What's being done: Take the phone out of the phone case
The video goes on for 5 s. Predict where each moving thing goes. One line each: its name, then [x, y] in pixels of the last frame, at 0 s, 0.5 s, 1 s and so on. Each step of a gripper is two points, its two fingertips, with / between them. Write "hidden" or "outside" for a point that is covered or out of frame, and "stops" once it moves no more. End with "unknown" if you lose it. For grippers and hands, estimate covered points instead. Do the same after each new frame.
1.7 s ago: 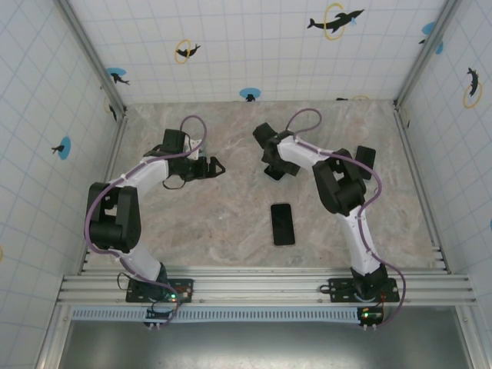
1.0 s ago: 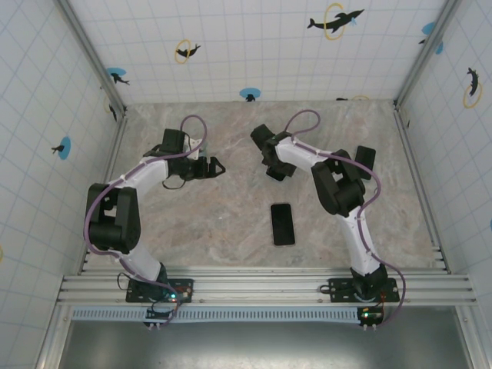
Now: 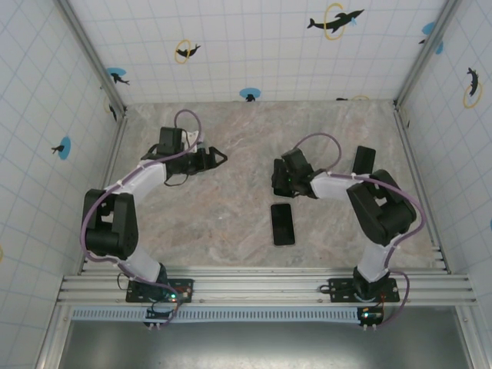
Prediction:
black smartphone: [284, 178] [281, 170] [279, 164] [279, 162] [280, 158] [280, 151] [281, 142] [281, 137] [281, 136] [280, 136] [273, 145]
light blue phone case: [284, 178] [281, 170] [279, 164] [279, 162] [280, 158] [280, 151] [281, 143] [281, 138] [281, 136] [280, 136] [273, 145]
robot's left gripper: [210, 164]/[226, 159] [236, 154]/[252, 151] [264, 151]/[276, 150] [276, 152]/[278, 152] [277, 150]/[278, 150] [275, 136]/[276, 135] [274, 128]/[275, 128] [274, 128]/[275, 127] [274, 127]/[275, 126] [273, 124]/[273, 123] [275, 127]/[276, 126]
robot's right gripper: [273, 176]/[291, 179] [270, 168]/[288, 166] [269, 168]/[286, 164] [269, 168]/[286, 163] [270, 172]/[290, 165] [284, 178]/[300, 176] [286, 169]/[289, 171] [283, 164]/[284, 165] [282, 165]/[283, 165] [282, 162]/[283, 162] [283, 167]/[286, 164]

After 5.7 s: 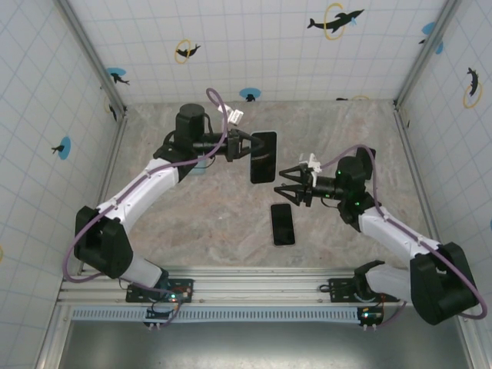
black smartphone: [264, 157] [262, 160] [261, 163] [260, 164] [259, 164] [259, 164] [257, 161] [258, 163] [260, 165] [259, 156] [258, 148]
robot's left gripper: [263, 143]/[263, 144] [261, 149]/[262, 150] [261, 151]/[261, 152] [260, 150]/[261, 151] [259, 151]/[260, 151] [259, 151]/[260, 152] [258, 149]/[258, 150] [258, 149]/[258, 150] [260, 150]/[260, 150] [256, 135]/[256, 134] [252, 134]/[252, 133]
robot's right gripper: [275, 188]/[279, 174] [267, 197]/[267, 187] [263, 192]/[263, 188] [262, 192]/[262, 189] [261, 193]/[261, 190] [259, 193]/[259, 190] [258, 189]/[258, 186] [258, 181]/[258, 179] [260, 184]/[262, 174] [263, 161]/[265, 159] [267, 159]/[268, 160]

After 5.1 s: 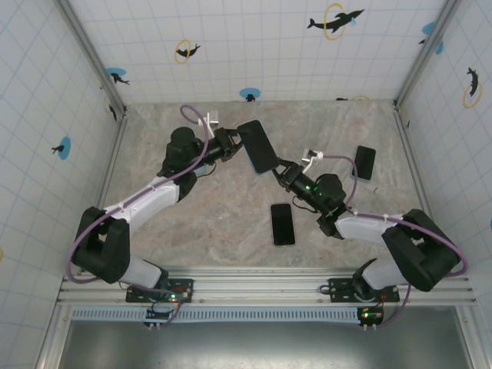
robot's left gripper: [251, 134]/[252, 133] [251, 138]/[252, 133] [247, 148]/[251, 138] [247, 176]/[251, 167] [252, 172]/[251, 163] [258, 170]/[256, 163] [260, 167]/[257, 160] [258, 165]/[255, 158] [261, 160]/[260, 158] stops
robot's right gripper: [268, 158]/[268, 159] [268, 156]/[268, 157] [269, 155]/[269, 156] [272, 150]/[272, 150] [264, 153]/[264, 153] [262, 154]/[263, 154] [260, 154]/[261, 154] [260, 155]/[261, 155] [265, 155]/[266, 155] [267, 154]/[268, 154] [271, 157]/[271, 158]

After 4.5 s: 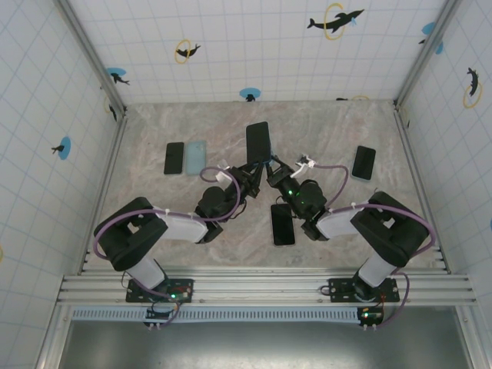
black smartphone: [258, 143] [258, 143] [260, 142] [262, 140] [263, 140] [263, 141] [265, 141] [268, 139] [270, 138] [273, 138] [274, 139]
light blue phone case: [259, 145] [259, 145] [260, 143] [262, 142] [263, 142] [264, 144] [266, 144] [268, 142] [270, 141] [273, 141] [274, 142]
robot's left gripper: [262, 159]/[262, 158] [263, 161]/[263, 160] [259, 162]/[259, 161] [262, 160]/[262, 159] [268, 158]/[268, 157] [266, 158]/[266, 157] [265, 157]/[266, 156] [274, 151]/[275, 150] stops
robot's right gripper: [267, 154]/[268, 154] [271, 157]/[271, 158] [271, 158]/[272, 158] [267, 156]/[268, 157] [273, 154]/[274, 155] [274, 153]/[275, 153] [275, 153]/[276, 153] [277, 151]/[278, 151] [280, 152]/[282, 153] [284, 153]/[285, 154] [286, 154]/[287, 154]

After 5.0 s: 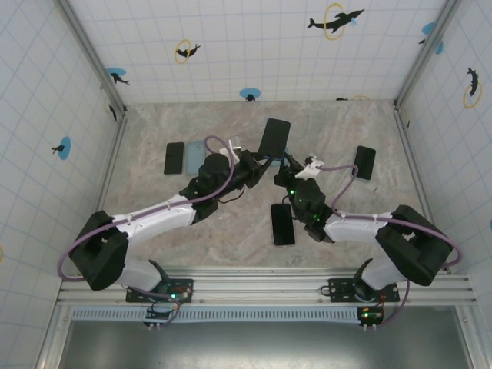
black smartphone: [274, 139] [275, 135] [278, 131] [278, 130] [268, 136] [242, 141] [228, 145] [225, 146] [224, 147] [224, 148] [221, 152]
light blue phone case: [274, 142] [276, 139] [278, 134] [277, 134] [250, 139] [250, 139] [250, 139] [248, 139] [249, 140] [259, 144] [251, 158]
robot's left gripper: [273, 155]/[273, 154] [274, 151]/[274, 150] [278, 149]/[278, 148] [278, 148]/[279, 147] [269, 152]/[270, 151] [243, 157]/[243, 156] [230, 160]/[230, 158] [227, 161]/[227, 159] [226, 161]/[226, 160] [226, 162]/[226, 161] [223, 164]/[223, 163]
robot's right gripper: [286, 154]/[287, 154] [284, 151]/[285, 151] [285, 146]/[289, 147] [287, 142]/[289, 143] [298, 147]/[303, 149] [273, 149]/[285, 151] [255, 141]/[267, 144] [253, 141]/[263, 142] [259, 141]/[259, 141] [268, 145]/[268, 145] [262, 158]/[262, 158]

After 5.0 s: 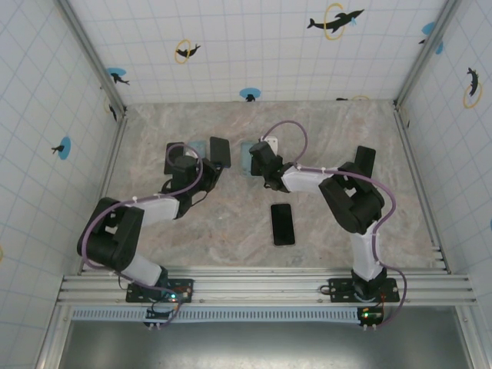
robot's left gripper: [223, 164]/[223, 163] [227, 162]/[227, 161] [230, 163]/[231, 162] [231, 165]/[231, 163] [229, 172]/[232, 164] [227, 176]/[230, 165] [223, 169]/[229, 155] [209, 167]/[225, 155] [204, 185]/[221, 174] [206, 188]/[223, 177] [207, 190]/[223, 180]
robot's right gripper: [262, 158]/[262, 158] [260, 159]/[260, 159] [260, 155]/[260, 155] [258, 153]/[258, 153] [258, 154]/[259, 154] [257, 155]/[260, 155] [256, 153]/[266, 154] [269, 173]/[290, 171] [270, 212]/[296, 206] [272, 224]/[299, 219] [271, 227]/[296, 222]

